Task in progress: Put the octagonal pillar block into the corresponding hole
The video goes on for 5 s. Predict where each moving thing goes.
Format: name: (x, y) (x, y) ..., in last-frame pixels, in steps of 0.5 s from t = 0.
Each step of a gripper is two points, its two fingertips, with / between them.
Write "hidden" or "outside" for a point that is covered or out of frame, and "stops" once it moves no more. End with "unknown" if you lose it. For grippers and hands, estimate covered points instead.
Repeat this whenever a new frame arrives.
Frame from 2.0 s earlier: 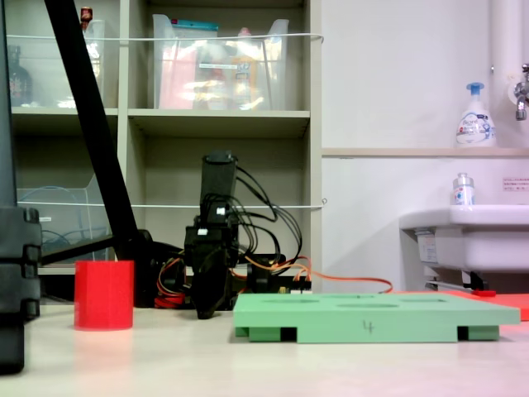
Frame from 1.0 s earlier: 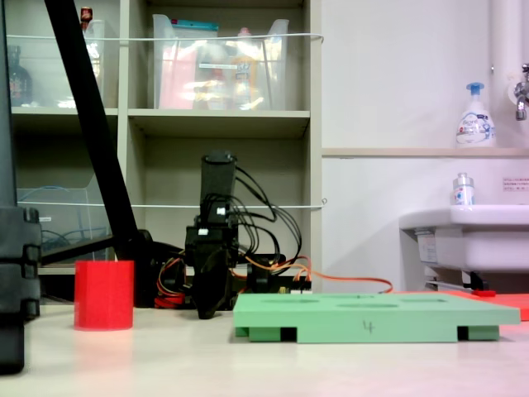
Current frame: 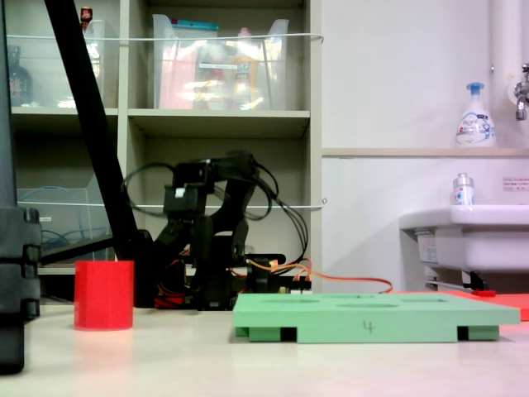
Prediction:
red octagonal pillar block: (104, 295) (104, 295) (104, 295) (104, 295) (105, 294) (104, 290) (134, 262) (198, 234) (248, 243) (273, 251) (281, 260)
gripper: (194, 300)/(198, 301) (183, 233)/(194, 223) (165, 230)/(174, 232) (149, 258)/(155, 274) (145, 272)/(146, 293) (145, 271)/(144, 293) (160, 244)/(166, 252) (200, 229)/(248, 230) (226, 235)/(284, 237) (231, 245)/(289, 247) (240, 261)/(301, 260)

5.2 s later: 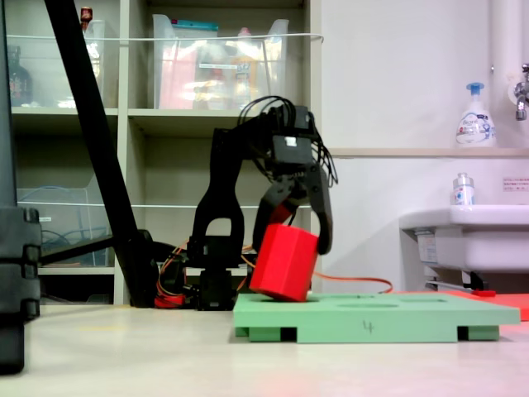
red octagonal pillar block: (284, 263) (294, 269) (296, 270) (295, 270) (294, 270) (299, 267) (299, 264) (298, 268) (297, 274) (296, 278) (296, 280)
gripper: (241, 261)/(302, 261) (248, 266)/(310, 265) (250, 271)/(311, 271) (250, 276)/(311, 278) (249, 276)/(310, 277) (252, 265)/(313, 265) (252, 259)/(312, 258) (251, 264)/(311, 265) (251, 269)/(311, 270) (247, 276)/(307, 279) (243, 279)/(303, 283)

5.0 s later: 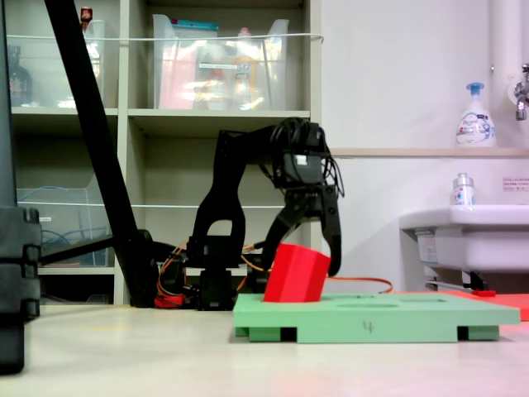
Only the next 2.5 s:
red octagonal pillar block: (296, 280) (288, 293) stops
gripper: (243, 279)/(303, 283) (220, 276)/(292, 283) (215, 213)/(292, 194) (213, 242)/(227, 214) (225, 353)/(224, 323) (222, 357)/(221, 335)

